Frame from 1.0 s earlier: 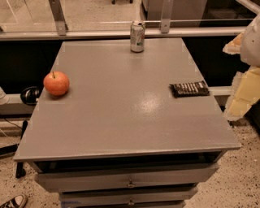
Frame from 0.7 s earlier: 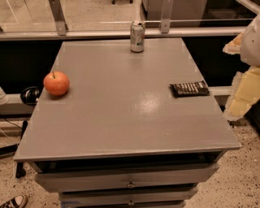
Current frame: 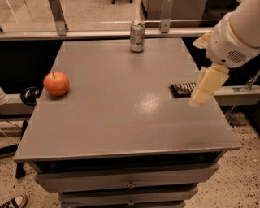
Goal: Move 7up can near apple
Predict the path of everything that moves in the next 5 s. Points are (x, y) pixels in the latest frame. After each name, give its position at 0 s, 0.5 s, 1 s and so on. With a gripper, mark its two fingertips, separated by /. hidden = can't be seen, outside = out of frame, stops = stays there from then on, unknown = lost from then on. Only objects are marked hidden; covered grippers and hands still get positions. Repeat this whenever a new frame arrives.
silver 7up can: (137, 37) (137, 37) (137, 37) (137, 37) (137, 37) (137, 37) (137, 37) (137, 37) (137, 37) (139, 33) (135, 31)
robot gripper with yellow fingers: (194, 104)/(195, 44) (173, 90)/(181, 40) (152, 76)/(167, 35) (139, 67)/(158, 35) (130, 59)/(149, 34) (125, 53)/(143, 32) (126, 48)/(142, 30) (127, 44)/(141, 29) (132, 39)/(137, 32) (133, 36)/(138, 31) (130, 34)/(135, 28)

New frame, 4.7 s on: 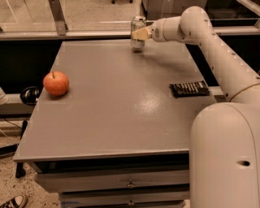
silver 7up can: (138, 32) (133, 30) (130, 31) (125, 33) (115, 36) (97, 47) (88, 56) (81, 62) (78, 64) (77, 64) (76, 67)
robot gripper with yellow fingers: (133, 35)/(138, 30) (128, 33)/(133, 27) (125, 33)/(130, 27) (120, 35)/(126, 29) (110, 39)/(116, 31) (93, 51)/(98, 42) (84, 61)/(89, 50) (77, 67)/(82, 56) (74, 69)/(79, 58) (73, 70)/(78, 59) (74, 75)/(83, 54)

